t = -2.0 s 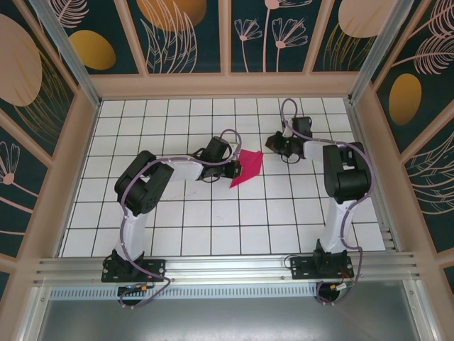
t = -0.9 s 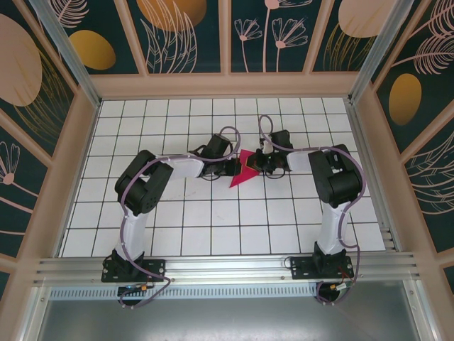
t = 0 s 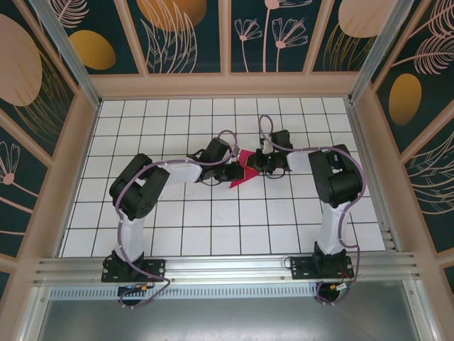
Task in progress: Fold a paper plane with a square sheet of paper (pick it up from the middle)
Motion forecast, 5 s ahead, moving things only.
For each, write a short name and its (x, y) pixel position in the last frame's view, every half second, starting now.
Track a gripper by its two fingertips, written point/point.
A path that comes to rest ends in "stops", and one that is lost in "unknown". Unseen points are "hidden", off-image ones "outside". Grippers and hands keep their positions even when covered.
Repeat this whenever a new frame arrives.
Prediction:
robot's left gripper: (242, 175)/(244, 175) (239, 177)/(240, 177) (238, 178)/(239, 178) (238, 179)/(239, 179) (238, 179)/(239, 179) (236, 179)/(236, 179) (235, 182)/(235, 182) (235, 182)/(236, 182) (233, 186)/(234, 186) (232, 186)/(234, 186) (236, 177)/(237, 177)

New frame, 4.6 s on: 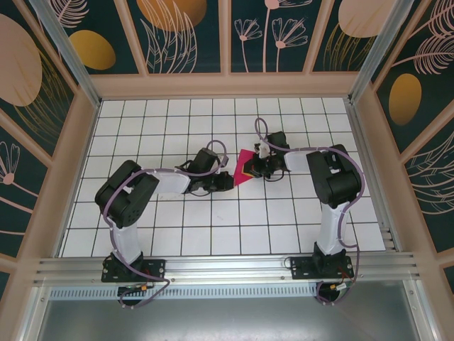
pink folded paper: (248, 166) (247, 166) (247, 166) (246, 166) (245, 166) (253, 159) (256, 156) (239, 169) stops
robot's left gripper: (232, 185)/(234, 185) (236, 178)/(237, 178) (233, 182)/(233, 182) (233, 182)/(233, 182) (232, 182)/(233, 182) (231, 184)/(232, 184) (230, 185)/(230, 184) (233, 176)/(233, 176) (231, 179)/(231, 179) stops
robot's right gripper: (243, 172)/(243, 172) (243, 172)/(243, 172) (242, 170)/(242, 170) (238, 174)/(238, 174) (238, 174)/(239, 174) (256, 156)/(256, 156) (262, 151)/(262, 152) (239, 171)/(239, 171) (237, 171)/(238, 172) (236, 169)/(237, 169) (247, 156)/(248, 156)

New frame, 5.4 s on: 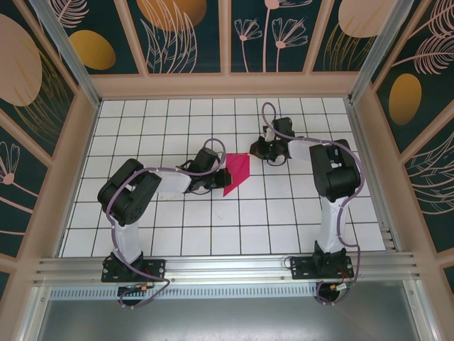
pink folded paper: (236, 170) (236, 170) (236, 170) (236, 170) (236, 170) (236, 170) (236, 170) (234, 169) (237, 148) (234, 142) (231, 144)
robot's left gripper: (230, 181)/(230, 181) (230, 181)/(230, 181) (230, 182)/(230, 182) (230, 182)/(230, 182) (226, 171)/(233, 170) (198, 165)/(216, 160) (198, 167)/(215, 160) (201, 169)/(218, 162) (208, 166)/(220, 157) (221, 159)/(226, 151) (226, 156)/(228, 154)
robot's right gripper: (250, 152)/(250, 152) (234, 164)/(234, 164) (237, 163)/(237, 163) (250, 150)/(250, 150) (251, 151)/(257, 154) (238, 163)/(247, 168) (236, 167)/(242, 171) (232, 167)/(234, 168) (237, 149)/(237, 149) (235, 139)/(235, 139) (231, 141)/(231, 141)

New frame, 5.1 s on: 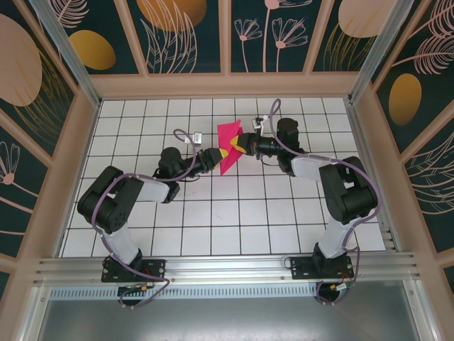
pink folded paper: (231, 144) (222, 143) (208, 149) (205, 160) (207, 159) (209, 159) (226, 163) (227, 163) (226, 162) (225, 170) (225, 172)
robot's left gripper: (226, 155)/(227, 153) (223, 153)/(223, 152) (200, 148)/(202, 147) (202, 163)/(211, 163) (181, 153)/(196, 147) (172, 164)/(187, 156) (174, 162)/(189, 154) (177, 164)/(192, 155) (181, 163)/(195, 154) (185, 165)/(198, 156) (197, 170)/(208, 161)
robot's right gripper: (231, 142)/(231, 142) (238, 140)/(242, 146) (252, 142)/(261, 148) (262, 149)/(271, 156) (225, 160)/(230, 162) (205, 170)/(208, 170) (225, 177)/(228, 176) (226, 172)/(231, 173) (229, 171)/(233, 172) (232, 177)/(236, 176) (230, 170)/(234, 172)

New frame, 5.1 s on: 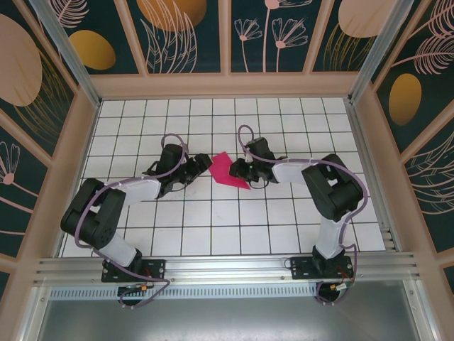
robot's left gripper: (200, 171)/(210, 162) (211, 179)/(218, 171) (217, 181)/(223, 175) (219, 180)/(225, 172) (220, 179)/(226, 171) (220, 179)/(227, 171) (223, 177)/(229, 170) (227, 173)/(227, 173) stops
robot's right gripper: (231, 172)/(235, 173) (236, 172)/(239, 173) (237, 171)/(240, 173) (238, 171)/(240, 173) (240, 172)/(242, 173) (241, 172)/(242, 174) (241, 171)/(242, 173) (239, 169)/(243, 173) (238, 166)/(248, 165) (229, 184)/(236, 176) (230, 180)/(237, 172)

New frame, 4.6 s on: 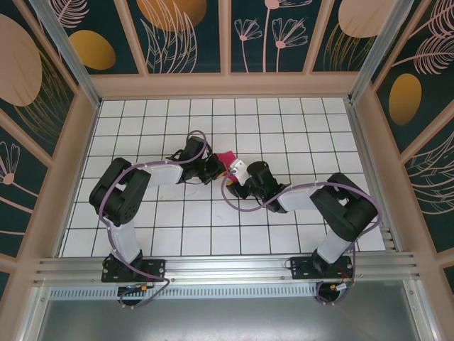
pink folded paper: (232, 170) (231, 170) (225, 170) (218, 172) stops
robot's left gripper: (225, 171)/(225, 171) (225, 172)/(225, 172) (220, 170)/(223, 167) (201, 152)/(209, 144) (191, 167)/(201, 158) (198, 165)/(205, 158) (210, 171)/(214, 167) (214, 173)/(216, 172) (215, 173)/(215, 173) stops
robot's right gripper: (229, 183)/(236, 175) (231, 180)/(237, 172) (231, 176)/(232, 176) (223, 177)/(223, 177) (219, 177)/(219, 177) (220, 178)/(221, 178) stops

